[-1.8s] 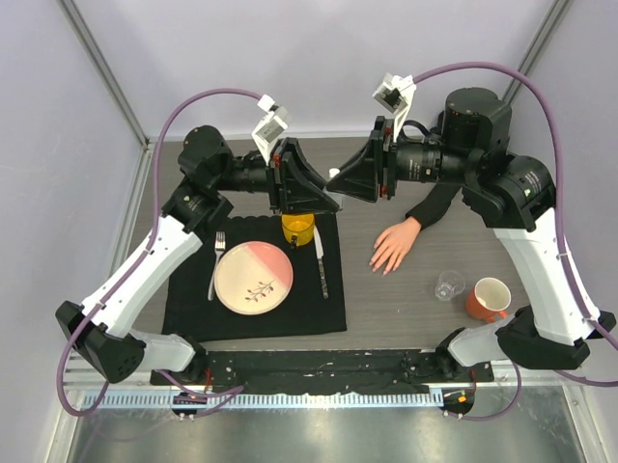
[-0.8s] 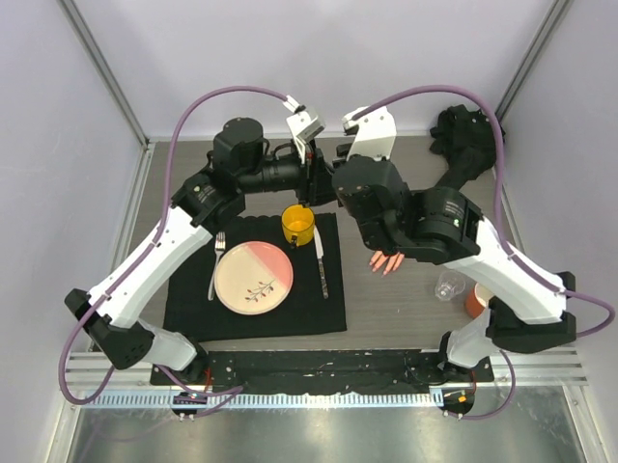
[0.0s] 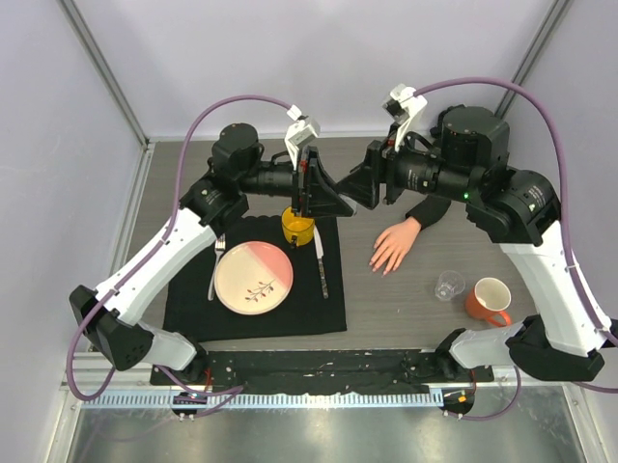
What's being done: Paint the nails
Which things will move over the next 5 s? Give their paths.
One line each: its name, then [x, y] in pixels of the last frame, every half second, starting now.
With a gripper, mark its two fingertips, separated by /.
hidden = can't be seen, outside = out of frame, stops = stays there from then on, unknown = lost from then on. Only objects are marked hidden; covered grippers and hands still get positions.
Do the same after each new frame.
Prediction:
clear nail polish bottle with white cap: [347, 200] [349, 199] hidden [336, 169] [341, 181] [344, 190] [344, 186] hidden [343, 191] stops
robot's left gripper: [352, 204]/[352, 210] [353, 203]/[352, 209] [348, 172]/[352, 177] [336, 169]/[341, 174] [348, 193]/[349, 198] [350, 198]/[349, 204] [348, 193]/[348, 198] [345, 179]/[348, 184] [339, 184]/[342, 189] [348, 200]/[348, 205] [347, 202]/[346, 207]
robot's right gripper: [338, 184]/[352, 171] [343, 185]/[345, 183] [342, 156]/[347, 155] [330, 165]/[361, 156] [337, 178]/[351, 166] [337, 187]/[341, 181] [338, 178]/[340, 177] [341, 165]/[346, 164] [330, 177]/[358, 164] [336, 191]/[352, 175] [335, 188]/[342, 179]

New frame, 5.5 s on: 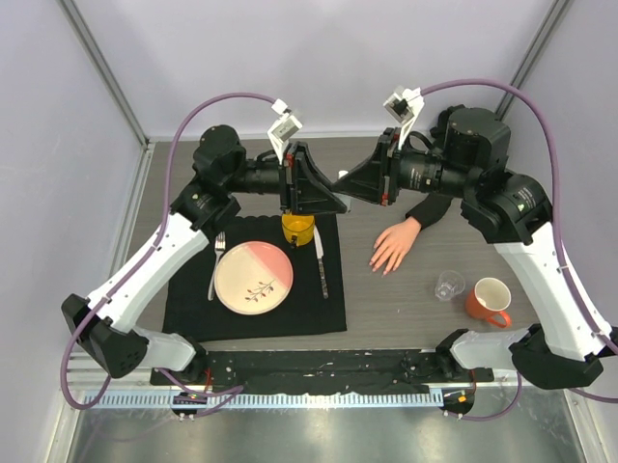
clear nail polish bottle with white cap: [342, 194] hidden [334, 193] [337, 199] [340, 195] [341, 180] [329, 162] [339, 192] [342, 202] [344, 191] hidden
robot's left gripper: [346, 200]/[346, 205] [344, 176]/[348, 181] [334, 190]/[339, 194] [342, 208]/[343, 214] [343, 209]/[343, 215] [337, 181]/[342, 186] [335, 166]/[341, 172] [340, 198]/[343, 205] [346, 208]/[346, 216] [346, 200]/[348, 207] [346, 177]/[350, 183]
robot's right gripper: [337, 182]/[338, 180] [339, 158]/[344, 157] [337, 162]/[363, 155] [334, 184]/[347, 172] [331, 185]/[333, 181] [331, 161]/[338, 158] [329, 164]/[355, 158] [343, 162]/[365, 148] [340, 193]/[346, 182] [342, 183]/[342, 182] [345, 162]/[350, 160]

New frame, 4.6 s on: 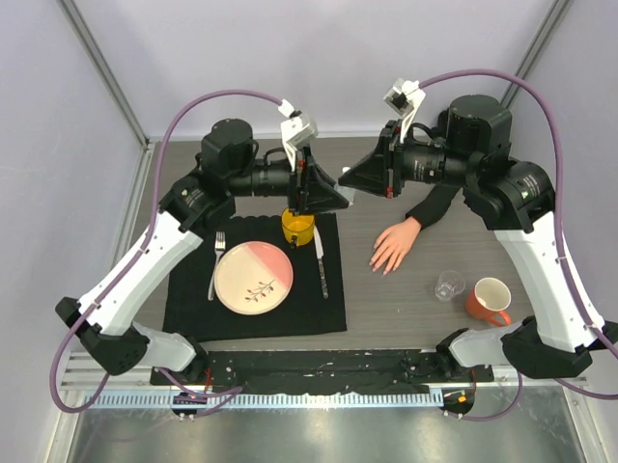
clear nail polish bottle with white cap: [345, 189] hidden [339, 185] [340, 207] [340, 210] hidden [342, 175] [341, 194] [341, 207] [341, 205] hidden
robot's left gripper: [346, 194]/[348, 200] [346, 176]/[350, 182] [341, 195]/[345, 200] [342, 215]/[343, 222] [342, 218]/[342, 225] [344, 182]/[348, 187] [343, 174]/[347, 178] [346, 210]/[347, 216] [343, 216]/[343, 223] [338, 195]/[342, 201] [339, 179]/[344, 185]
robot's right gripper: [343, 177]/[344, 176] [346, 160]/[351, 159] [340, 174]/[362, 162] [334, 199]/[343, 186] [334, 198]/[336, 194] [341, 164]/[348, 162] [338, 170]/[366, 159] [340, 193]/[354, 179] [334, 199]/[339, 192] [334, 180]/[336, 178] [338, 163]/[344, 161]

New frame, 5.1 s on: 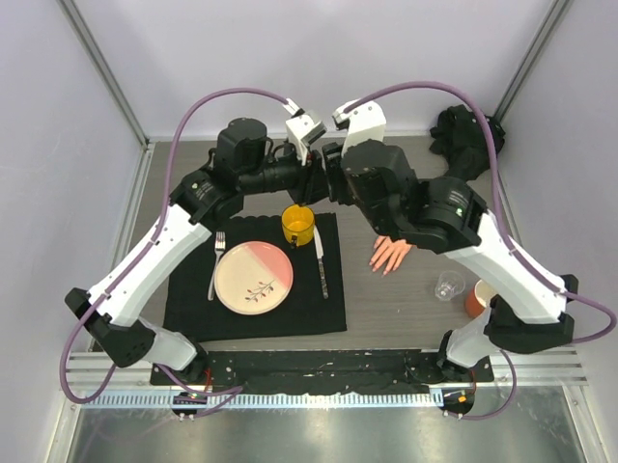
clear nail polish bottle with white cap: hidden [337, 211] [337, 217] [346, 208] [358, 195] [357, 196] [351, 198] hidden hidden hidden [348, 195]
robot's left gripper: [336, 182]/[341, 188] [338, 214]/[339, 222] [339, 221]/[339, 229] [337, 214]/[338, 224] [304, 178]/[325, 211] [274, 160]/[307, 185] [275, 157]/[308, 183] [264, 153]/[298, 177] [259, 151]/[292, 175] [259, 151]/[292, 175] [259, 142]/[295, 162]
robot's right gripper: [330, 170]/[350, 164] [339, 191]/[353, 174] [327, 206]/[331, 198] [331, 197]/[334, 192] [358, 178]/[363, 176] [363, 181]/[368, 181] [354, 183]/[358, 183] [349, 182]/[354, 182] [348, 185]/[352, 185] [340, 183]/[354, 181] [349, 151]/[369, 150]

